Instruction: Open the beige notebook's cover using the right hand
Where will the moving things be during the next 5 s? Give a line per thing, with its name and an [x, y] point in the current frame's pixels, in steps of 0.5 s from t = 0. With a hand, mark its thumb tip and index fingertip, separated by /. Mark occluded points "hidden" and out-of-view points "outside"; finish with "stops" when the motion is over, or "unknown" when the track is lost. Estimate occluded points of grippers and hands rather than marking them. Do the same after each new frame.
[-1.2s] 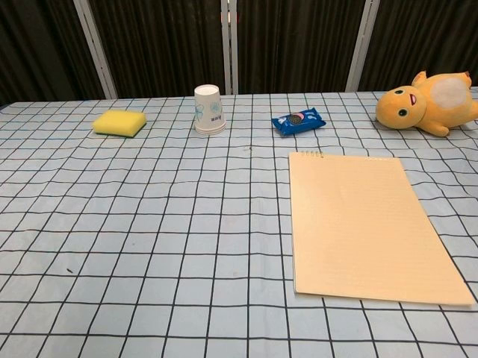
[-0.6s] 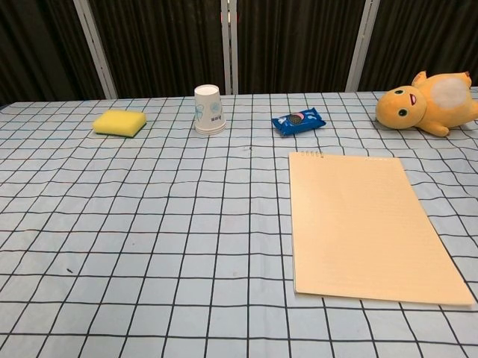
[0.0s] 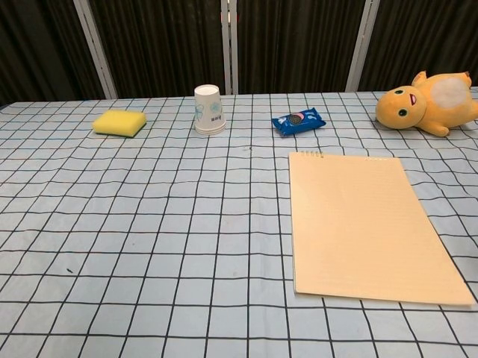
beige spiral notebook: [366, 230] [366, 230] [366, 230] [366, 229] [361, 221] [351, 210] [357, 217] [387, 248] [415, 273] [422, 250] [415, 213]
robot hand with orange fingertips: outside outside [449, 315]/[401, 227] [433, 306]/[394, 231] [429, 288]/[392, 225] [416, 243]/[380, 199] [410, 198]/[380, 172] [422, 183]/[400, 176] outside outside [474, 65]/[469, 67]

